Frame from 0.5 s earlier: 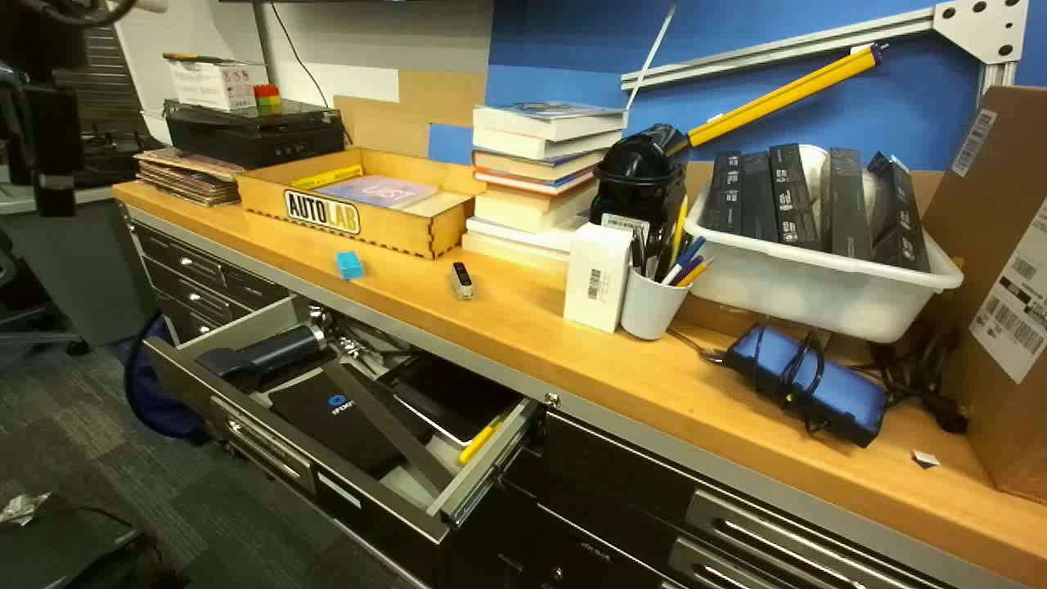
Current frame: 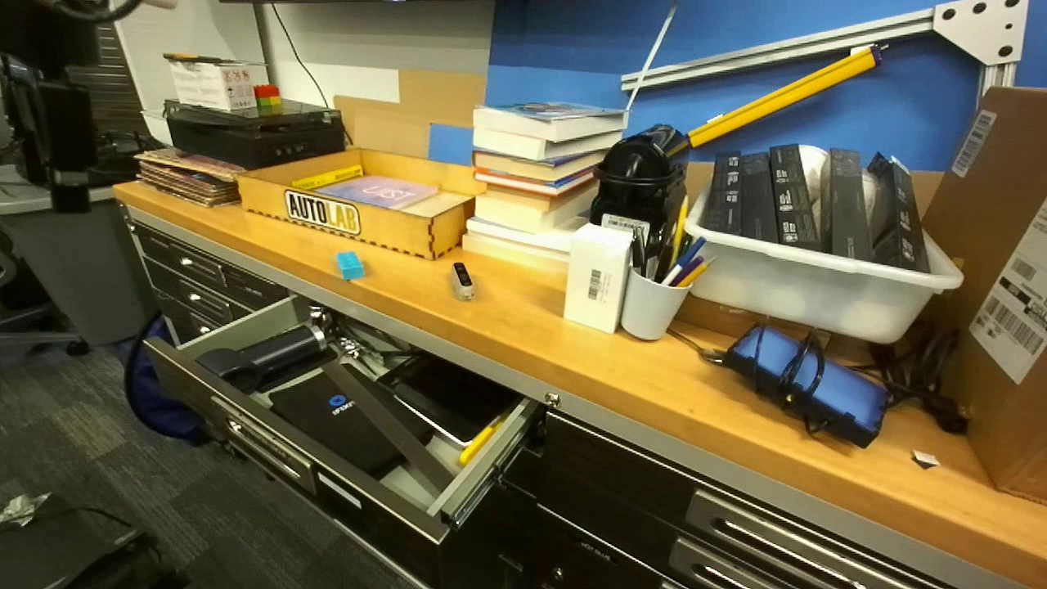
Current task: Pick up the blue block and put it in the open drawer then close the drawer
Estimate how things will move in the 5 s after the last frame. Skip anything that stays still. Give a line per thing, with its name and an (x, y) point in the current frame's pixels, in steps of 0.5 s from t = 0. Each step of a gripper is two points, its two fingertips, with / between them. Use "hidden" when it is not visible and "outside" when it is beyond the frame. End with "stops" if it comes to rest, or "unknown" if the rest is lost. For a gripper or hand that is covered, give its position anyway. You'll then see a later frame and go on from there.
blue block: (348, 265) (348, 265) (348, 265) (348, 265) (352, 263) (355, 262) (355, 263) (351, 265) (301, 285) (323, 334) (327, 391)
gripper: (77, 210)/(50, 183) (282, 212)/(249, 192) (352, 238)/(319, 220) (362, 258)/(331, 241) (369, 264)/(348, 246) (370, 274)/(358, 254) (359, 276)/(357, 259) (355, 276)/(356, 270) (299, 294)/(303, 287) (315, 353)/(323, 342) (294, 364)/(312, 339)

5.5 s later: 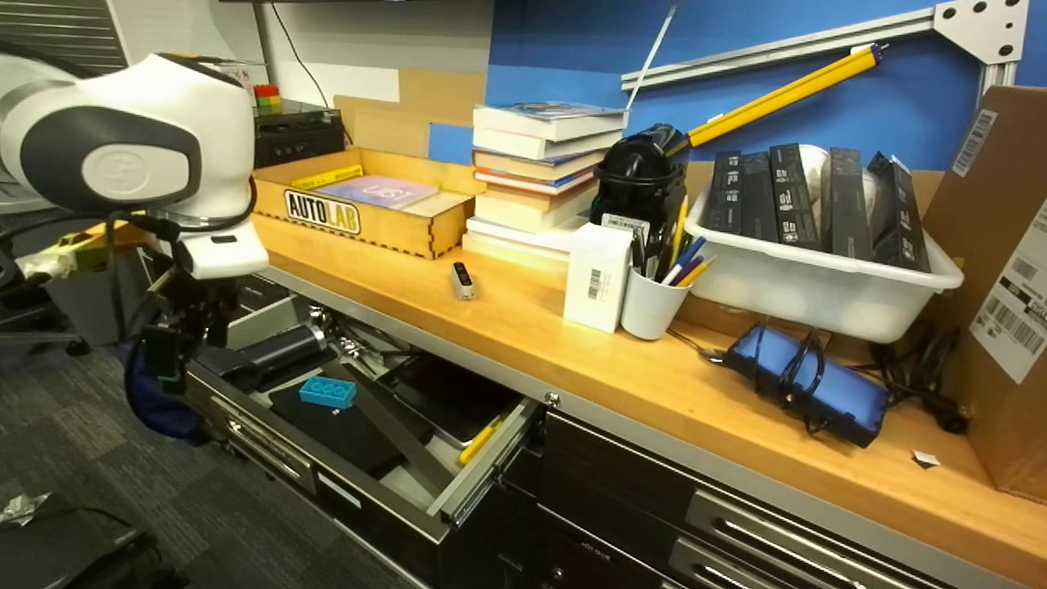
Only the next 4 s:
blue block: (327, 391) (326, 394) (317, 399) (313, 402) (352, 375) hidden hidden hidden hidden
black drawer with metal handle: (347, 416) (344, 419) (336, 423) (333, 426) (366, 404) (396, 387) (417, 376) stops
gripper: (179, 389)/(217, 347) (176, 439)/(193, 392) (165, 449)/(166, 400) (149, 478)/(129, 426) (210, 447)/(202, 400) (294, 408)/(295, 366) (328, 393)/(339, 352) (300, 381)/(316, 338) (246, 313)/(244, 280)

